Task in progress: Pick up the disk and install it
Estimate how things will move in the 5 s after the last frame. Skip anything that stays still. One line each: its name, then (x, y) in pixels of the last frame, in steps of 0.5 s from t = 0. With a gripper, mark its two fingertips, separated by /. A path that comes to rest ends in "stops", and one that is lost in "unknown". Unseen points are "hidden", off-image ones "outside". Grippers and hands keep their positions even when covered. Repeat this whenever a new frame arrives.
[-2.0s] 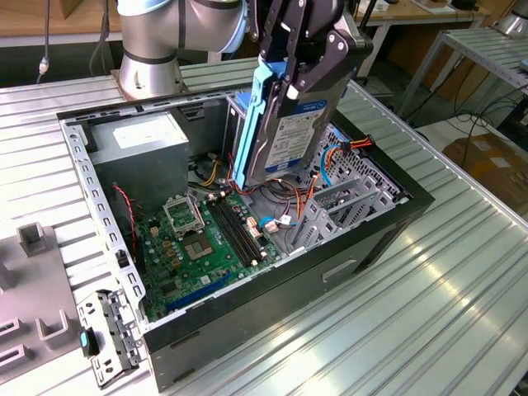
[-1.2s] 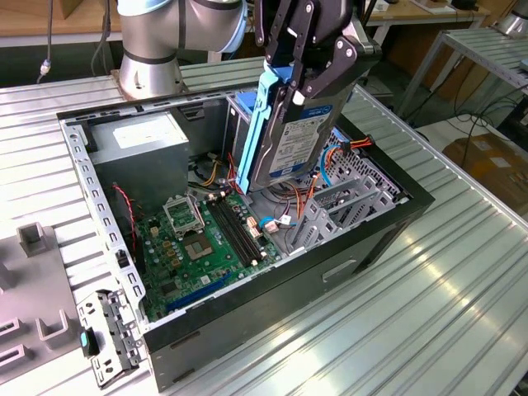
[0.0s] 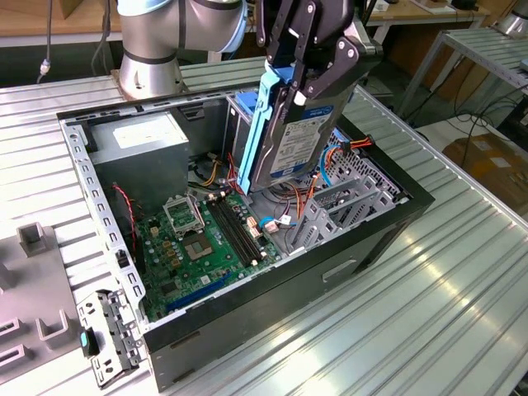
hard disk in blue caddy: (295, 130) (315, 137) (330, 143) (344, 147) (357, 146) (368, 150) (372, 154) (372, 155) (370, 157) (369, 160) (367, 163)
gripper: (274, 101)/(289, 119) (291, 107)/(306, 124) (311, 115)/(326, 132) (327, 120)/(343, 136) (343, 118)/(359, 133) (357, 120)/(373, 135) (360, 126)/(375, 141) (360, 127)/(375, 142) (359, 129)/(374, 144) (358, 132)/(373, 147) (357, 135)/(371, 149)

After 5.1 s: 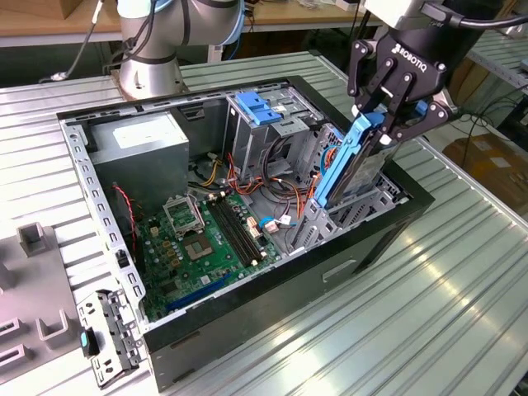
hard disk in blue caddy: (366, 163) (364, 167) (362, 170) (360, 175) (356, 181) (354, 185) (350, 192) (346, 198) (342, 203) (338, 208) (334, 214)
gripper: (356, 135)/(371, 150) (355, 137)/(370, 152) (352, 143)/(367, 157) (349, 149)/(363, 164) (346, 155)/(360, 169) (344, 160)/(357, 175) (340, 167)/(353, 181) (338, 172)/(350, 186) stops

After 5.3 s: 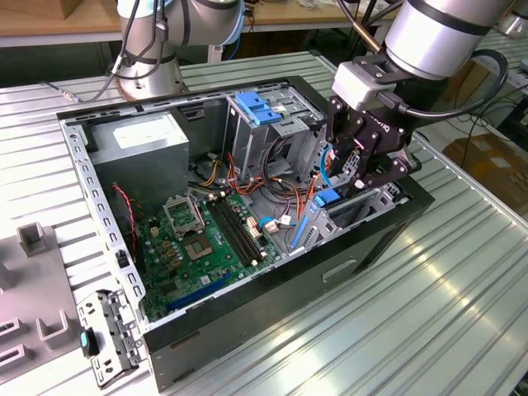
gripper: (335, 172)/(351, 190) (338, 177)/(346, 186) (342, 182)/(343, 182) (342, 182)/(343, 182) (342, 182)/(343, 182) (343, 181)/(343, 182) (347, 180)/(347, 180) (348, 179)/(348, 180) (348, 178)/(349, 178) (349, 178)/(349, 178) (352, 175)/(353, 176)

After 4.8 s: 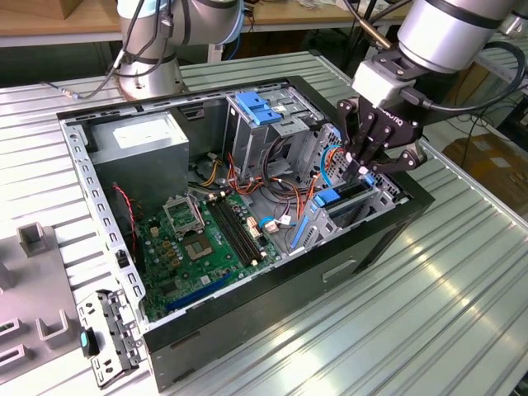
gripper: (351, 177)/(351, 177) (354, 173)/(355, 173) (358, 168)/(358, 168) (363, 159)/(363, 159) (366, 154)/(366, 155) (371, 151)/(371, 151) (377, 148)/(377, 148) (382, 144)/(382, 144) (385, 142)/(385, 143) (386, 142)/(386, 142) (384, 136)/(384, 137)

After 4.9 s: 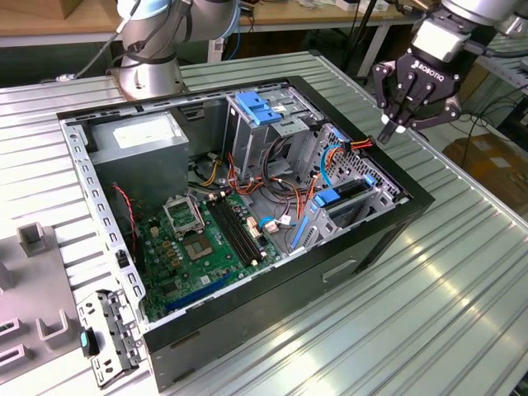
gripper: (385, 138)/(385, 138) (378, 130)/(378, 130) (375, 128)/(376, 129) (376, 129)/(376, 129) (376, 130)/(376, 130) (376, 130)/(376, 130) (376, 130)/(376, 130) (376, 131)/(377, 131) (374, 132)/(379, 133) (371, 132)/(380, 135) (366, 133)/(383, 138)

